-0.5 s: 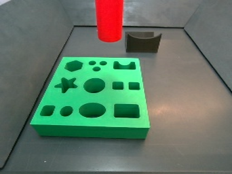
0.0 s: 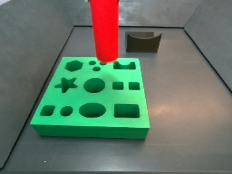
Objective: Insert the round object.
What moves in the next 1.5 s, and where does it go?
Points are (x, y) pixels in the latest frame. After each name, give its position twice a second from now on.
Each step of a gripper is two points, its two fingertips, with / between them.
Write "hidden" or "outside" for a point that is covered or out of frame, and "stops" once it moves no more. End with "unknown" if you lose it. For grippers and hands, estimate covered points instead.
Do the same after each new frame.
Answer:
red cylinder: (105, 23) (99, 40) (90, 53) (91, 62)
robot gripper: (90, 2)/(119, 1) (80, 26)/(113, 25) (72, 41)/(101, 40) (75, 50)/(103, 50)

